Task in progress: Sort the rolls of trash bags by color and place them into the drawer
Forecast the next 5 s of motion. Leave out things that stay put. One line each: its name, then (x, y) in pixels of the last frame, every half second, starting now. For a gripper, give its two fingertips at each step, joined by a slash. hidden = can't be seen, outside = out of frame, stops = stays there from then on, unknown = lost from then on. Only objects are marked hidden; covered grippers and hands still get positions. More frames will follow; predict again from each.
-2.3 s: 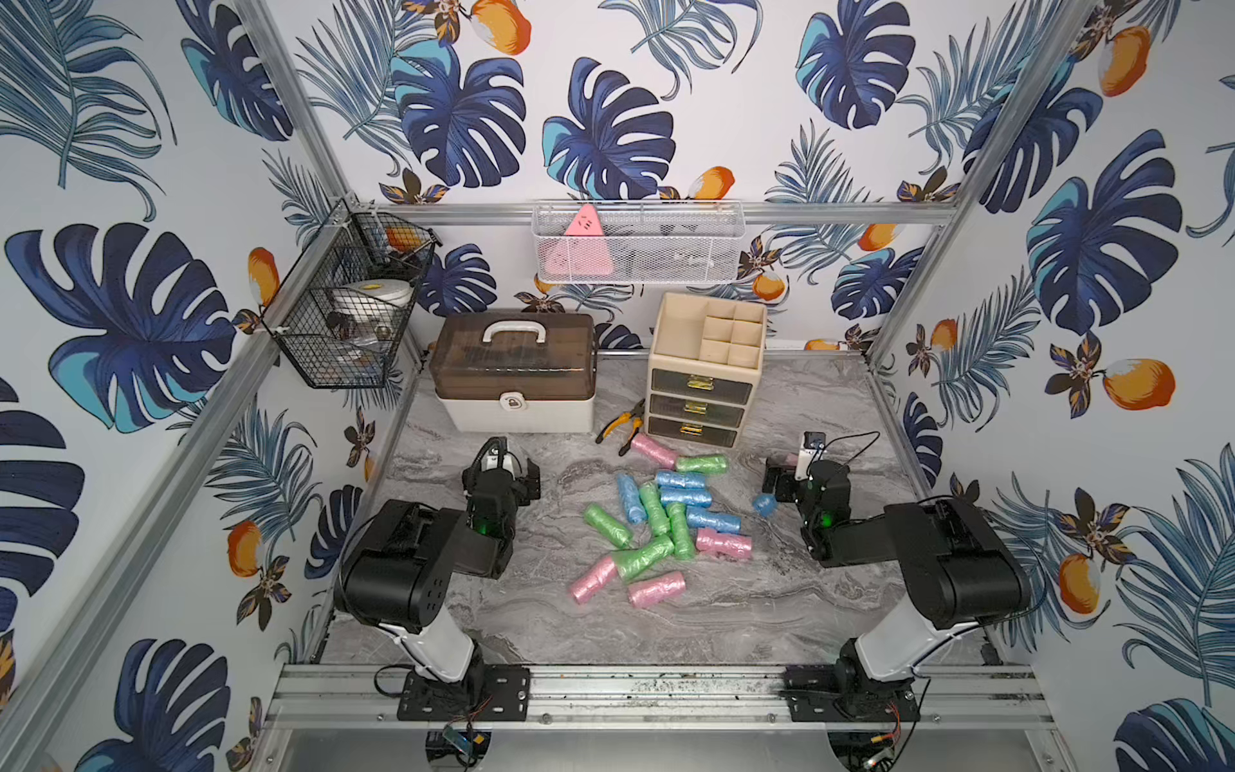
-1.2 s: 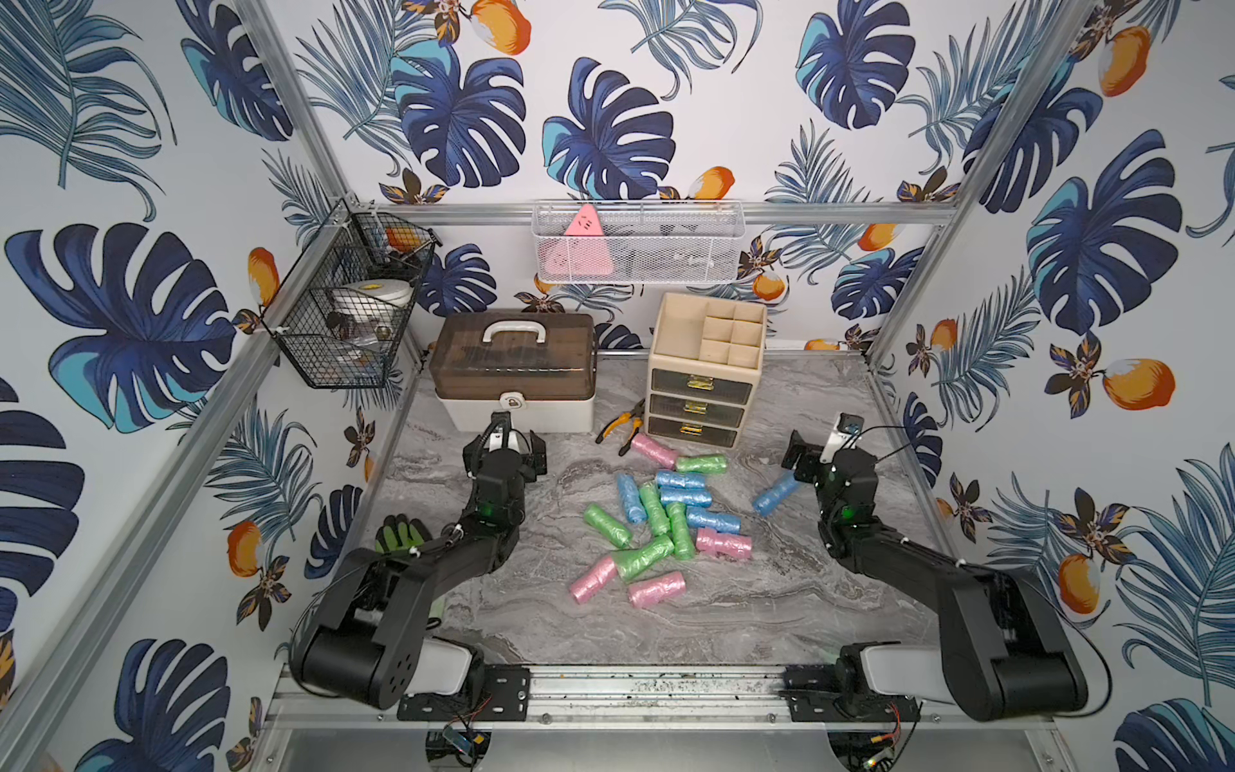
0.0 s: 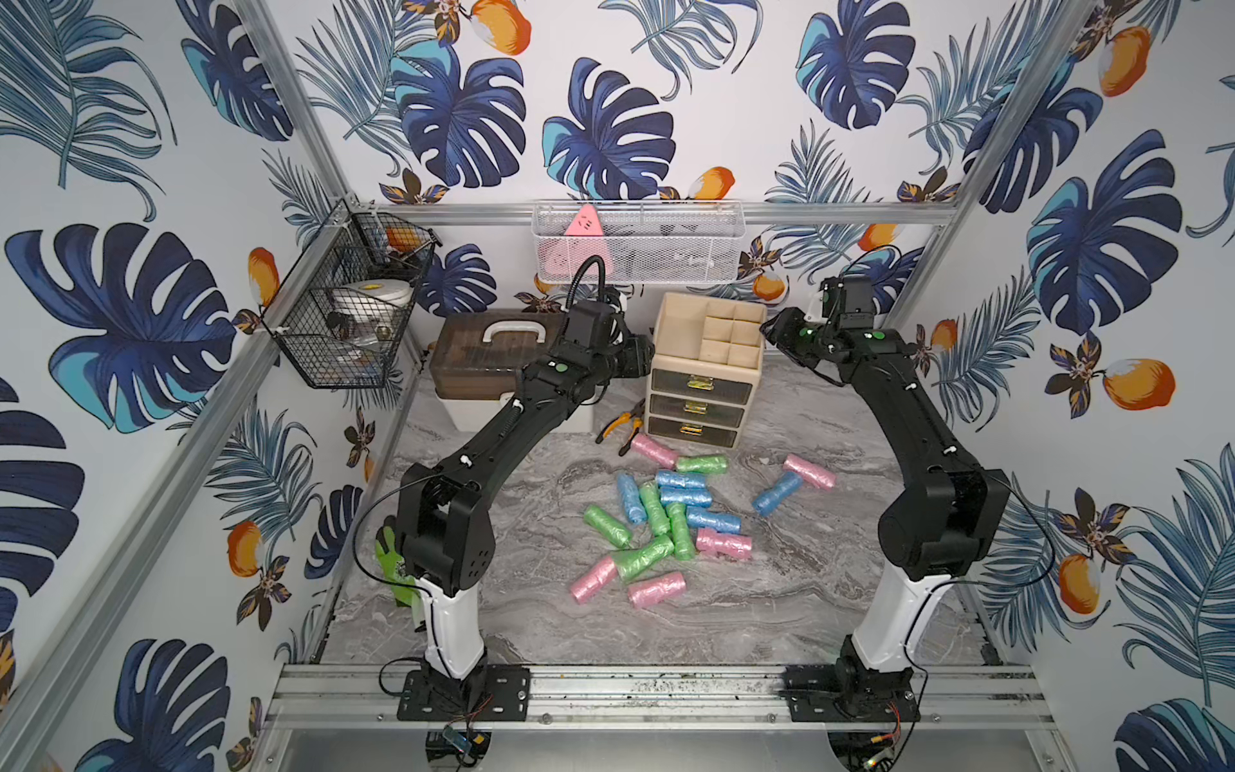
beige drawer organizer: (704, 371) (704, 371) (710, 369) (725, 379) (744, 397) (760, 409) stops
translucent grey drawer: (697, 401) (697, 401) (699, 399) (711, 408) (729, 426) (743, 438) stops
robot's left gripper: (625, 349)/(654, 348) (633, 343)/(662, 342) (643, 342)/(667, 341) (658, 345)/(680, 345) (685, 362)/(708, 363) (703, 368)/(726, 370) (704, 371)/(736, 374) (653, 364)/(686, 360) (670, 431)/(685, 419) (716, 445)/(729, 432) (724, 438)/(736, 425)
robot's right gripper: (762, 326)/(778, 339) (750, 332)/(761, 340) (754, 341)/(759, 345) (775, 357)/(780, 361) (795, 385)/(800, 388) (807, 405)/(812, 409) (795, 398)/(818, 417) (814, 388)/(841, 405) (774, 365)/(790, 373) (761, 353)/(777, 361) (770, 366)/(782, 373)

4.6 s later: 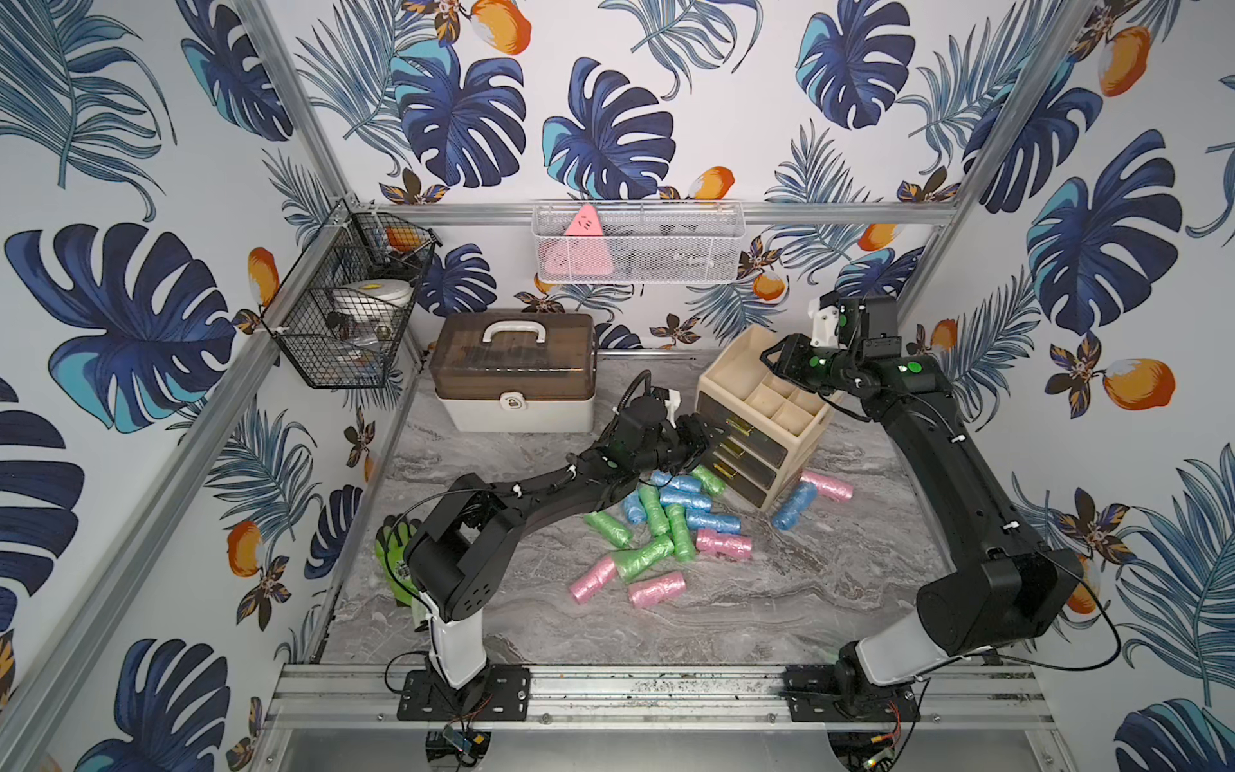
robot's left gripper: (718, 445)/(731, 431) (728, 435)/(739, 422) (734, 436)/(744, 426) (735, 431)/(743, 423) (738, 427)/(742, 423) (727, 434)/(730, 429) (707, 444)/(710, 440) (693, 451)/(696, 447) (680, 462)/(695, 442) (634, 474)/(661, 465) (636, 539)/(660, 549)

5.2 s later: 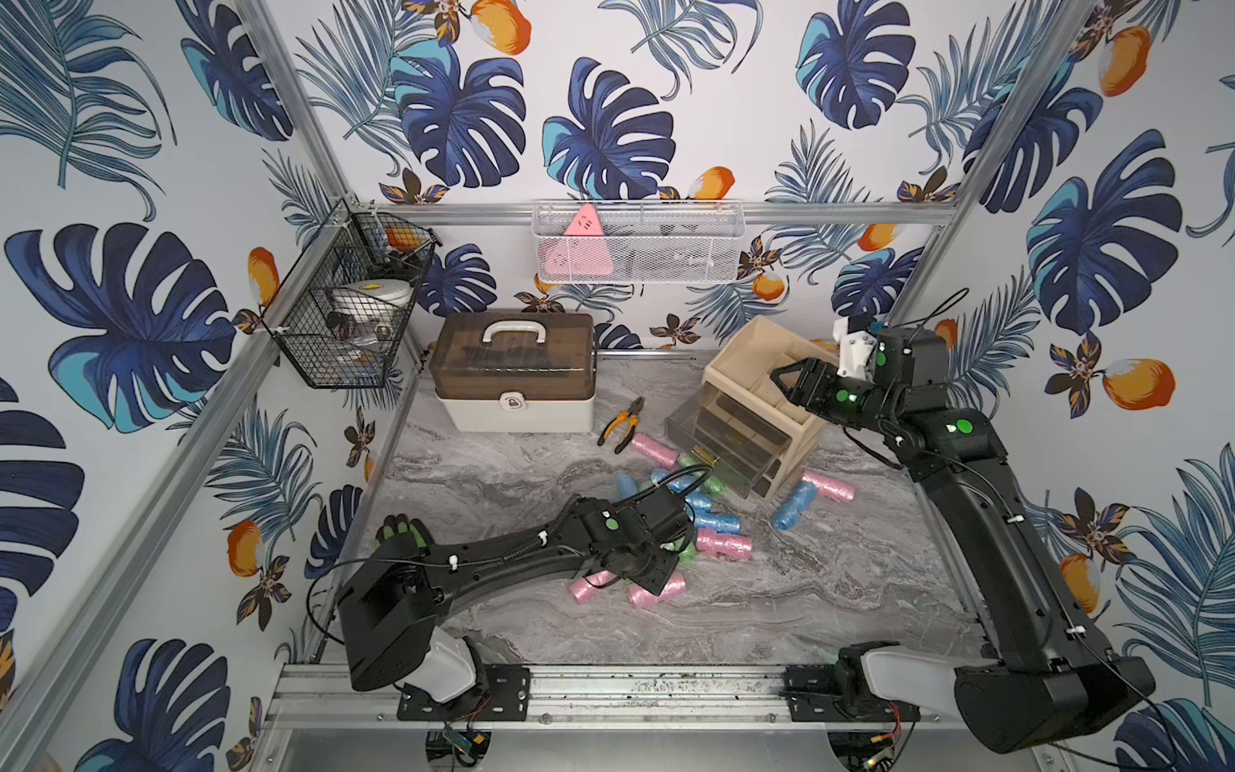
pink trash bag roll: (656, 589) (656, 589) (657, 591) (671, 580) (700, 525) (724, 462) (753, 441) (754, 443) (754, 449) stops
robot's left gripper: (643, 560)/(667, 576) (650, 574)/(673, 598) (650, 582)/(667, 601) (662, 585)/(669, 592) (696, 535)/(704, 542) (735, 444)/(743, 449) (753, 435)/(762, 441) (750, 444)/(760, 449) (746, 438)/(771, 452) (713, 414)/(740, 428) (619, 467)/(650, 479)
robot's right gripper: (773, 373)/(795, 385) (785, 430)/(814, 443) (789, 438)/(819, 451) (788, 442)/(817, 455) (781, 433)/(809, 445) (787, 423)/(815, 435) (796, 420)/(824, 432) (794, 420)/(822, 432) (792, 421)/(820, 432) (802, 407)/(838, 426) (775, 408)/(807, 423)

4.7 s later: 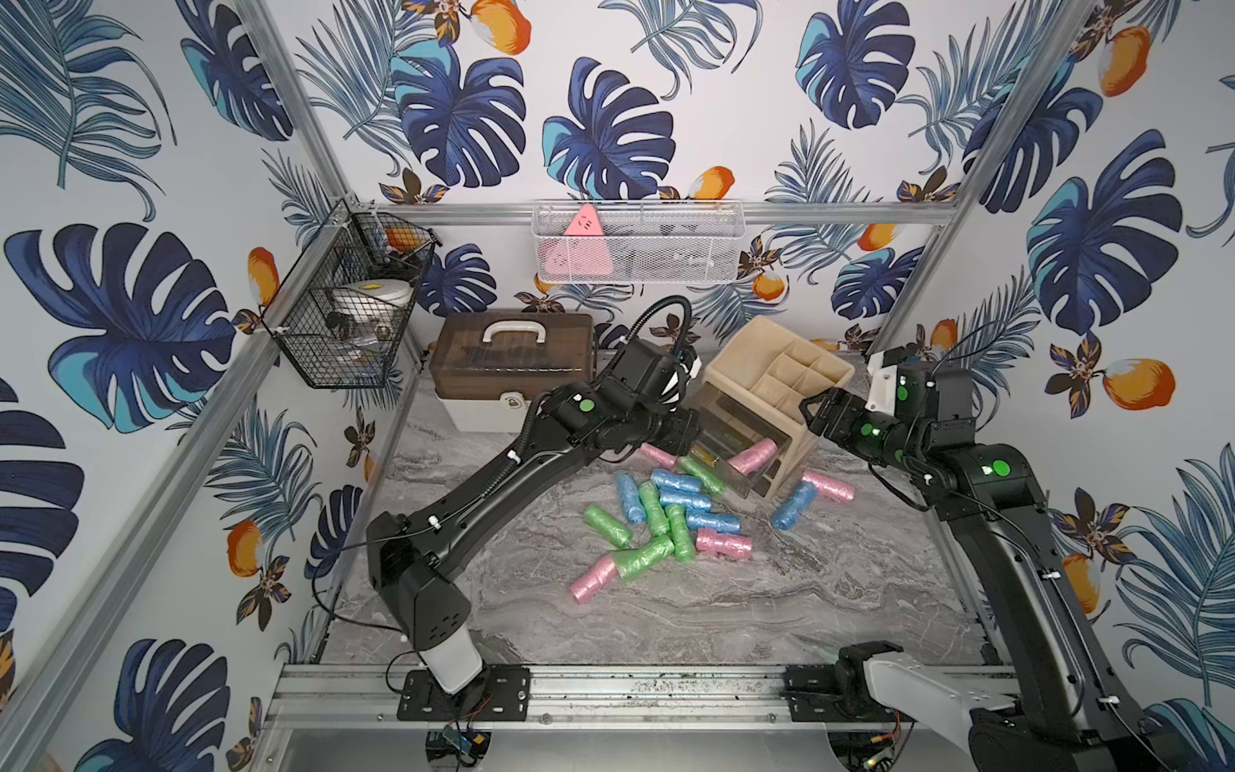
pink trash bag roll: (592, 577) (592, 577) (592, 577) (592, 577) (595, 583) (609, 563) (654, 511) (707, 453) (737, 423) (744, 429) (745, 438)
robot's left gripper: (674, 418)/(702, 431) (594, 508)/(625, 519) (585, 570)/(613, 582) (590, 568)/(614, 582) (594, 577)/(606, 583) (601, 565)/(610, 569) (658, 499)/(666, 503) (715, 442)/(723, 447) (739, 413)/(746, 418) (743, 427)/(750, 432) (743, 434)/(753, 442)
robot's right gripper: (802, 404)/(837, 423) (765, 407)/(794, 421) (757, 413)/(780, 426) (759, 414)/(781, 426) (759, 418)/(779, 429) (759, 418)/(780, 430) (764, 416)/(787, 427) (774, 417)/(803, 430) (780, 417)/(812, 431) stops

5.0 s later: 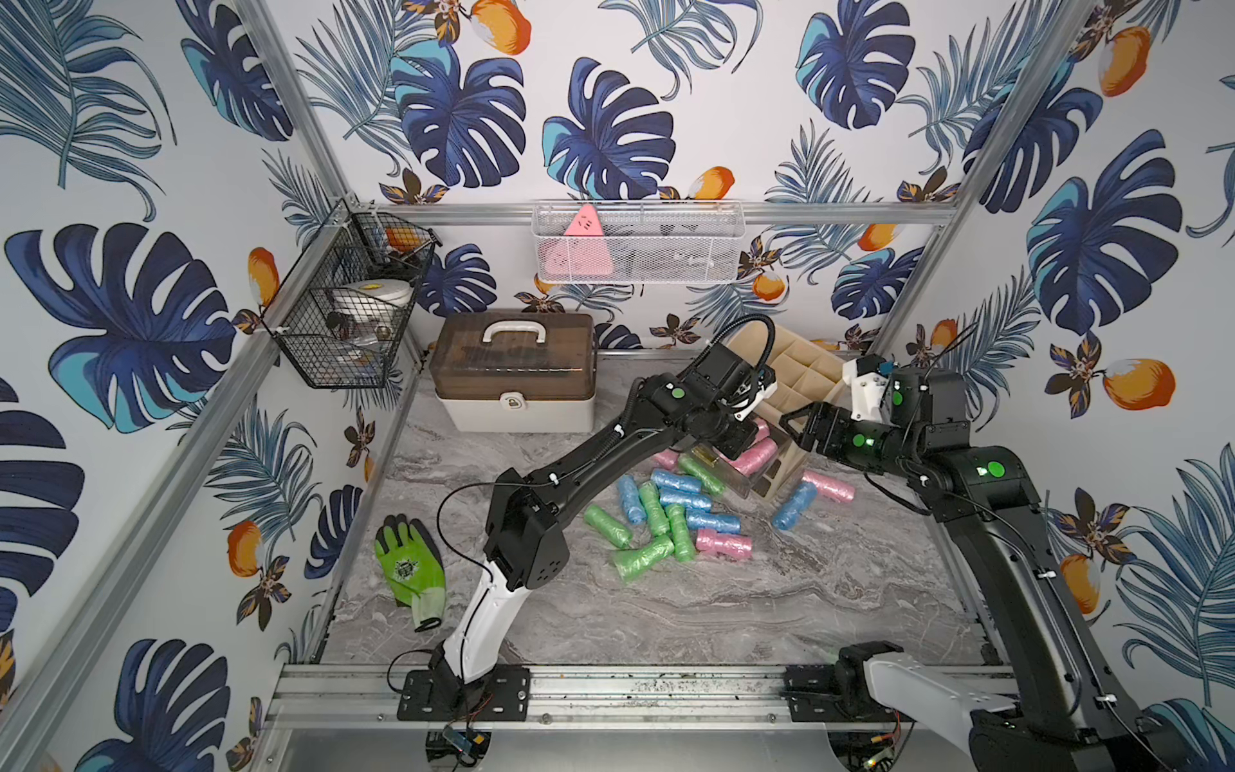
pink trash bag roll: (654, 450) (654, 450) (654, 450) (654, 450) (654, 450) (654, 450) (654, 450) (653, 450) (646, 450) (632, 451) (635, 433)
robot's left gripper: (743, 434)/(753, 442) (738, 429)/(761, 448) (727, 407)/(753, 426) (630, 414)/(652, 416) (626, 448)/(647, 439) (632, 458)/(651, 443) (642, 455)/(658, 441) (646, 449)/(650, 446) (637, 446)/(640, 443) (623, 446)/(627, 443) (619, 426)/(623, 425)
robot's right gripper: (782, 420)/(814, 433) (782, 420)/(814, 433) (779, 421)/(811, 434) (769, 423)/(798, 437) (766, 422)/(794, 436) (764, 423)/(791, 438) (768, 425)/(795, 440) (767, 428)/(794, 443) (765, 424)/(792, 439) (778, 396)/(814, 424) (780, 393)/(813, 418)

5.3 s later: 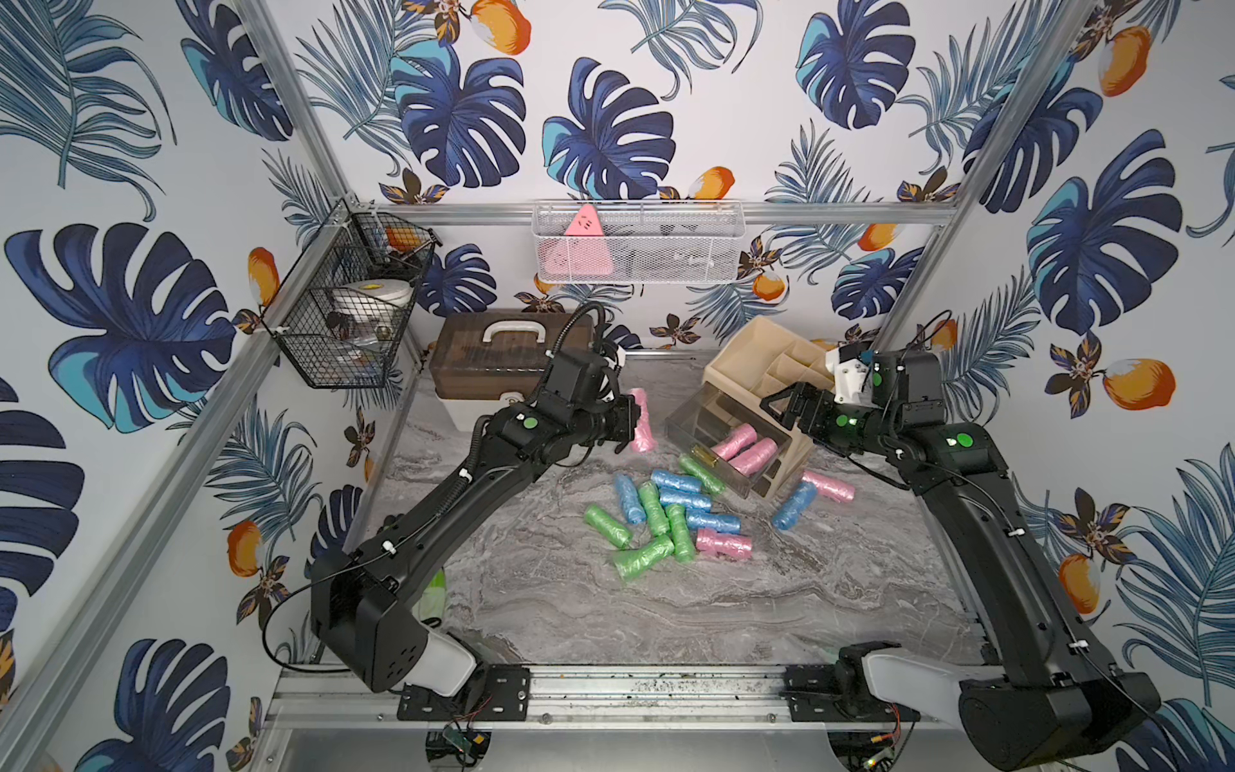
pink trash bag roll: (639, 419) (724, 417) hidden hidden hidden (716, 428) stops
robot's left gripper: (635, 412)/(640, 412) (720, 405)/(725, 408) (750, 419)/(754, 422) (747, 423)/(751, 427) (736, 404)/(740, 408) (725, 413)/(730, 419) (714, 396)/(738, 419) (717, 395)/(738, 410) (701, 397)/(723, 409) (687, 505)/(710, 528) (725, 542)/(738, 575)
robot's right gripper: (763, 403)/(798, 422) (759, 403)/(792, 419) (764, 399)/(798, 413) (763, 400)/(796, 415) (762, 399)/(796, 414) (764, 397)/(798, 413) (768, 396)/(801, 411) (770, 399)/(803, 414) (779, 400)/(801, 412) (795, 360)/(811, 371) (801, 365)/(816, 379)

